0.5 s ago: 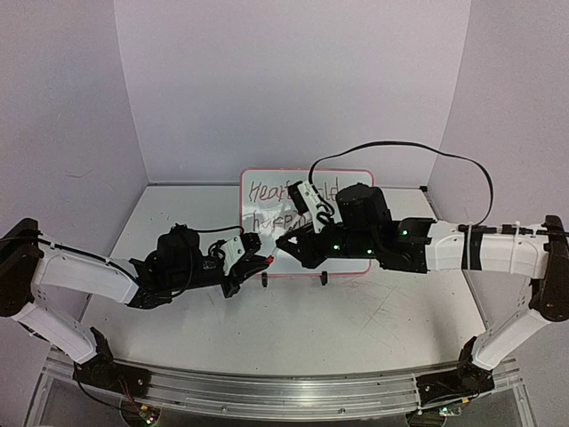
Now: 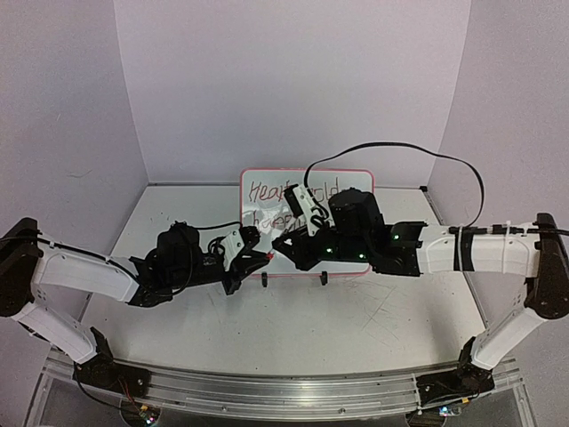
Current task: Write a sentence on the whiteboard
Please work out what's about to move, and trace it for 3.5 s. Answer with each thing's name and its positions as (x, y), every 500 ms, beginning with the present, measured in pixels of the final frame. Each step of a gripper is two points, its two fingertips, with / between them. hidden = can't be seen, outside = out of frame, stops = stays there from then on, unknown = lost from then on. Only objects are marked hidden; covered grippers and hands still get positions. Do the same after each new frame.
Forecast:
white marker with red end: (283, 238) (278, 239) (273, 241) (270, 242) (260, 240) (219, 238) hidden (193, 286)
red marker cap: (269, 256) (264, 258) (258, 259) (257, 260) (249, 262) (219, 266) hidden (189, 304)
robot's left gripper: (266, 257)/(267, 260) (262, 255)/(264, 257) (256, 260)/(257, 263) (246, 272)/(248, 275) (245, 255)/(248, 257) (216, 272)/(219, 272) (186, 295)/(189, 294) (184, 298)/(198, 297)
robot's right gripper: (274, 245)/(276, 243) (270, 244)/(272, 243) (260, 253)/(262, 252) (249, 266)/(251, 265) (270, 235)/(296, 230) (333, 187)/(367, 183) (349, 192)/(387, 184) (369, 184)/(407, 178)

